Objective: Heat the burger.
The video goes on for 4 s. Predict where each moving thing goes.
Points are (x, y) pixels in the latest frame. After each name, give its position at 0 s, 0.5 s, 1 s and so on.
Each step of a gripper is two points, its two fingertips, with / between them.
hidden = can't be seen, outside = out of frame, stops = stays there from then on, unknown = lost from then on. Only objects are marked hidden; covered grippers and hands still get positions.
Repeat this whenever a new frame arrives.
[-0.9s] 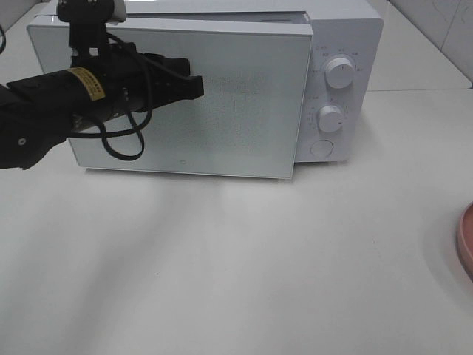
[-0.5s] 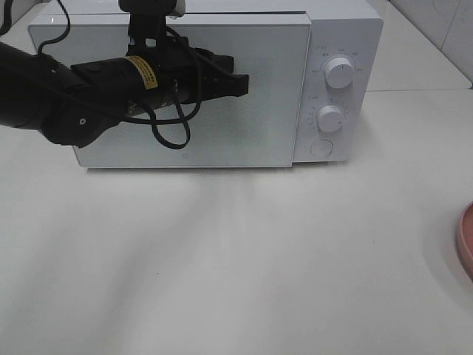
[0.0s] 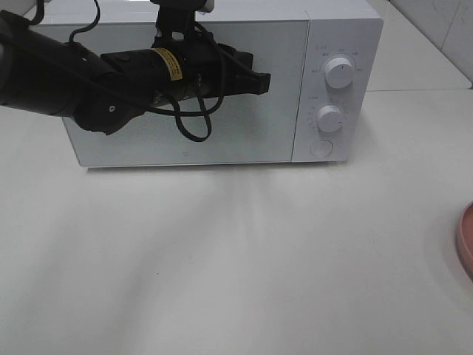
black robot gripper: (268, 83)/(251, 63) (288, 115)/(260, 91) (211, 221)/(138, 185) (108, 212)/(15, 180) outside outside outside outside outside

